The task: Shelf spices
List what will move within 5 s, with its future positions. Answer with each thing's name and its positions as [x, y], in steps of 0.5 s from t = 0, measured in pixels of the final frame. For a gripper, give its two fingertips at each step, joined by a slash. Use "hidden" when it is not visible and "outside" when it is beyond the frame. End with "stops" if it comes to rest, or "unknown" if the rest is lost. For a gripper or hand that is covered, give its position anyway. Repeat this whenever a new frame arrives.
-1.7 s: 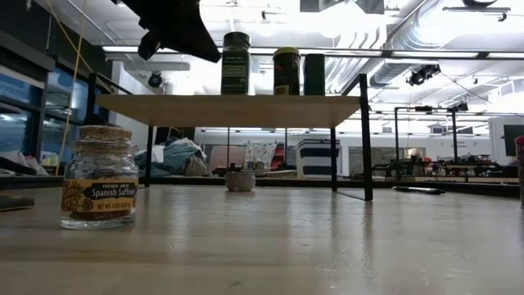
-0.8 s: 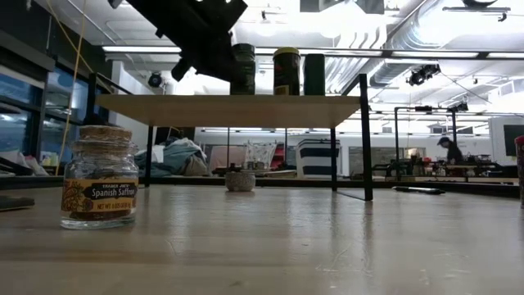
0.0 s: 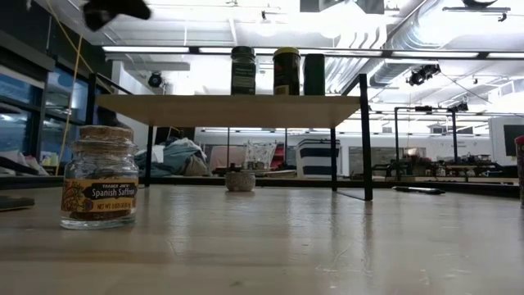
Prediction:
red smoked paprika tin: [522, 171] [522, 171] [522, 171] [520, 161] [379, 59] [280, 41] [275, 65] [274, 66] [273, 66] [262, 67] [235, 69]
robot's left gripper: [154, 17]/[154, 17] [138, 22]/[138, 22] [137, 17]/[137, 17] [144, 24]/[144, 24] [134, 44]/[134, 44] [128, 49]/[128, 49] [130, 49]/[130, 49] [131, 49]/[131, 49] [132, 48]/[132, 48] [137, 44]/[137, 44] [140, 44]/[140, 44]
robot's right gripper: outside [517, 68]/outside outside outside outside [281, 27]/[289, 39] [272, 47]/[279, 59] [265, 34]/[273, 52] [301, 6]/[303, 13] [298, 64]/[298, 64] [241, 45]/[241, 45]

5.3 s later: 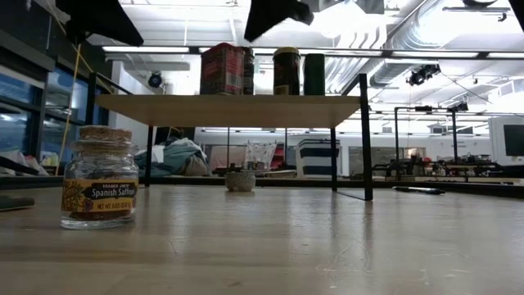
red smoked paprika tin: [222, 70] [205, 71] [202, 72] [201, 72] [203, 75] [204, 78] stops
corked glass saffron jar: [101, 178] [101, 178] [101, 178] [101, 178] [101, 178] [101, 178] [101, 178] [102, 178] [114, 151] [133, 105] [151, 60]
robot's left gripper: [143, 44]/[143, 44] [143, 48]/[143, 48] [151, 67]/[151, 67] [191, 61]/[191, 61] [194, 61]/[194, 61] [132, 11]/[130, 7] [153, 77]/[100, 40] [149, 148]/[87, 137] [141, 183]/[100, 186] [147, 26]/[144, 11] [158, 65]/[157, 62]
robot's right gripper: [248, 42]/[248, 42] [212, 66]/[212, 66] [201, 56]/[201, 56] outside outside outside [366, 5]/[373, 20] [366, 34]/[373, 51] [367, 39]/[375, 56] [367, 40]/[374, 57] [350, 51]/[361, 65]

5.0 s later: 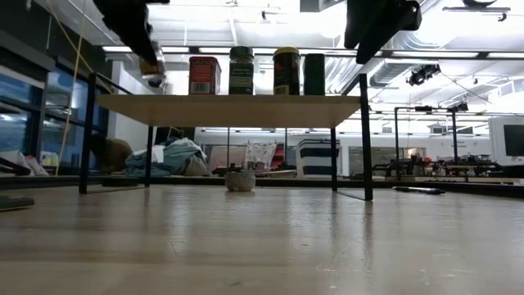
corked glass saffron jar: [151, 60] [155, 73] [159, 86] [159, 86] [159, 86] [159, 86] [159, 86] [161, 88] stops
robot's left gripper: [158, 65]/[157, 62] [170, 94]/[164, 91] [172, 74]/[166, 70] outside outside outside [112, 33]/[112, 33] [132, 61]/[132, 61] [134, 66]/[134, 66] stops
robot's right gripper: [350, 51]/[361, 65] [349, 51]/[360, 65] [349, 53]/[358, 66] [342, 38]/[347, 53] outside/[278, 0] outside/[271, 8] outside outside outside outside [406, 20]/[406, 20]

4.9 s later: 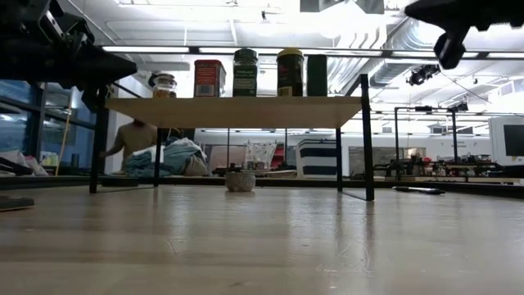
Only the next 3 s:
robot's right gripper: [404, 12]/[404, 12] [404, 51]/[404, 51] [411, 132]/[411, 132] stops

